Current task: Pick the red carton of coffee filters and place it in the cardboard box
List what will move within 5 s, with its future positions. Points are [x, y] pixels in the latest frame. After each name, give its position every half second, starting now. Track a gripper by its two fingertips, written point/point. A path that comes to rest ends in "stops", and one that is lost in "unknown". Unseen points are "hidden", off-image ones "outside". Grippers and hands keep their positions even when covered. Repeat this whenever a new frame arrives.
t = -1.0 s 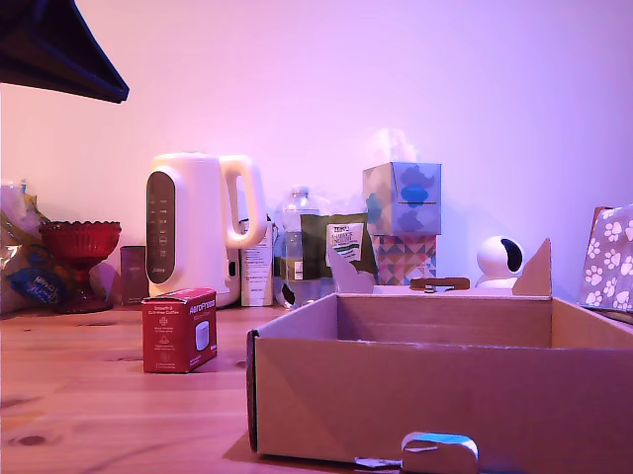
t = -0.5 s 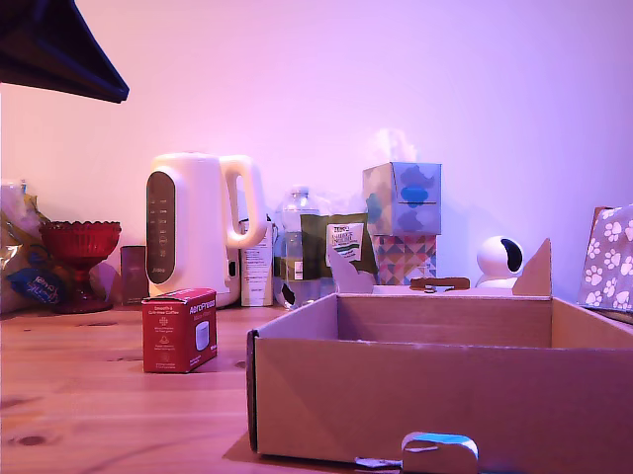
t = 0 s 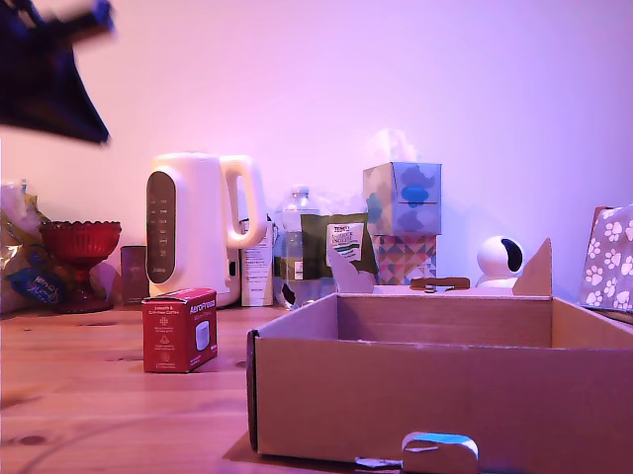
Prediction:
red AeroPress coffee filter carton: [179, 331] [179, 331] [179, 331] [179, 331] [177, 329] [176, 268] [176, 192] [339, 175] [413, 181] [420, 286] [423, 355]
black robot gripper: [107, 141]/[101, 144] [157, 193]/[139, 197] [204, 230]/[146, 234] [198, 307]/[137, 304] [197, 323]/[160, 320] [194, 263]/[162, 264] [191, 184]/[160, 191] [356, 165]/[322, 178] [435, 172]/[397, 184] [449, 254]/[400, 258] [480, 268]/[407, 282]

